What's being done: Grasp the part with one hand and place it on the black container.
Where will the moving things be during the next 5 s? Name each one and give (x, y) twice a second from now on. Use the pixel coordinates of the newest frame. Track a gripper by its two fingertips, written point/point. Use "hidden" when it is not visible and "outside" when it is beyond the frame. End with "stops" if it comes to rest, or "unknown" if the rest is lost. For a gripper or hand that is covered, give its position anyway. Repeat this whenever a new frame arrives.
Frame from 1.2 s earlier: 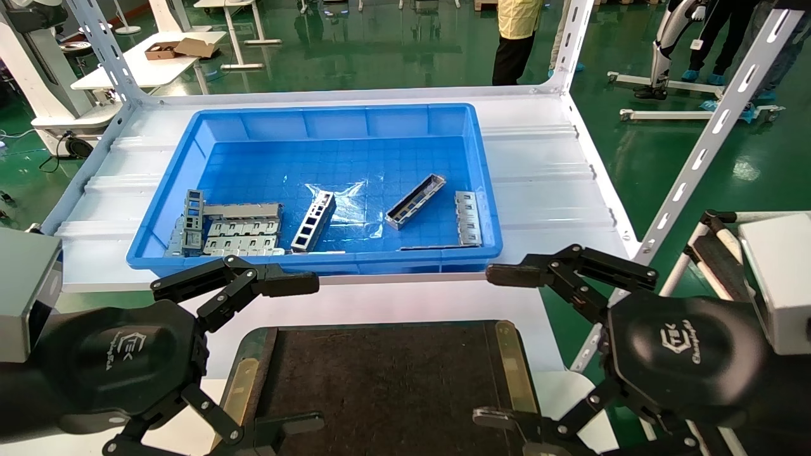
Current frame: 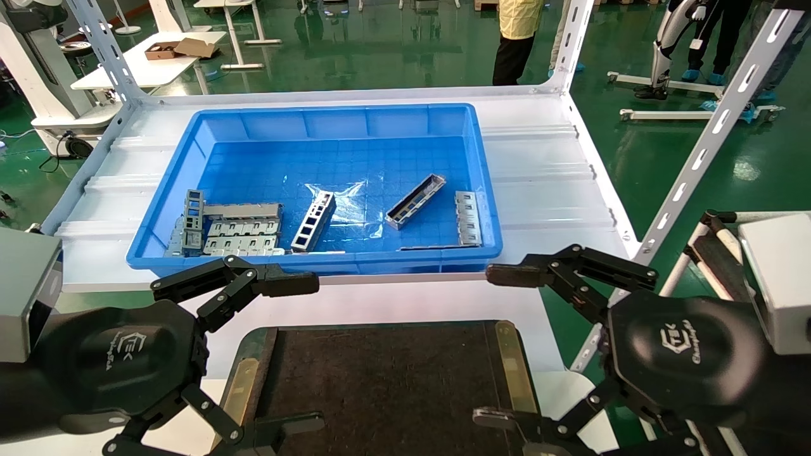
long metal bracket: (416, 201) (416, 201) (416, 201) (416, 201) (416, 201) (416, 201) (416, 201) (417, 202) (418, 203) (438, 184) (458, 165)
robot's left gripper: (271, 405)/(278, 289) (293, 368)/(292, 262) (355, 256)/(339, 189) (405, 200)/(380, 157) (425, 187)/(394, 155) (419, 203)/(388, 173) (412, 212)/(380, 185) (412, 216)/(385, 194) (410, 215)/(396, 203) (405, 206)/(397, 199) (404, 156)/(395, 150)
robot's right gripper: (492, 398)/(498, 288) (492, 397)/(498, 288) (492, 397)/(498, 288) (492, 397)/(498, 288) (492, 397)/(498, 288) (492, 397)/(498, 288) (492, 397)/(498, 288) (485, 386)/(491, 294) (476, 362)/(480, 311) (473, 342)/(474, 328) (473, 338)/(474, 332)

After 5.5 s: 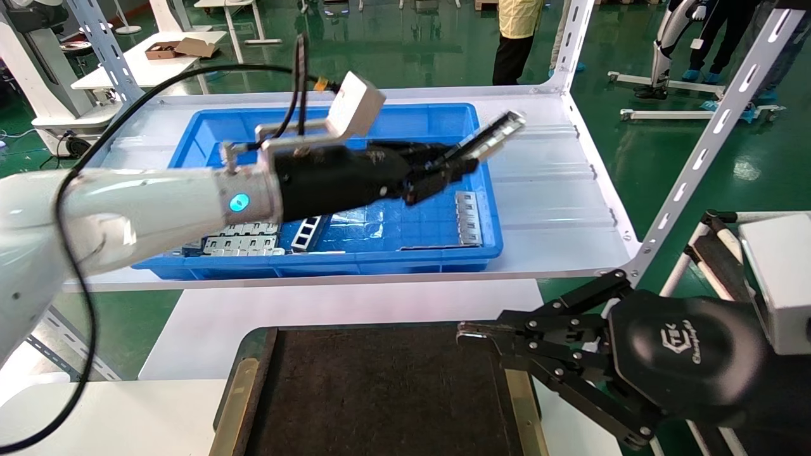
long metal bracket: (478, 147) (473, 248) (448, 377) (429, 421) (407, 396) (393, 375) (392, 373) (393, 376) (395, 380) stops
robot's left gripper: (448, 158)/(439, 150) (440, 251)/(434, 240) (427, 400)/(420, 387) (418, 437)/(409, 428) (402, 414)/(393, 411) (391, 393)/(381, 394) (392, 388)/(382, 390) (392, 393)/(383, 394) (393, 398)/(382, 400) (399, 391)/(380, 392) (401, 394)/(371, 385)
robot's right gripper: (473, 338)/(474, 332) (473, 338)/(474, 332) (473, 338)/(474, 332) (473, 338)/(474, 332) (473, 338)/(474, 332) (473, 338)/(474, 332) (473, 338)/(474, 332) (473, 338)/(474, 332) (473, 339)/(474, 331) (474, 354)/(477, 318) (482, 380)/(488, 298)

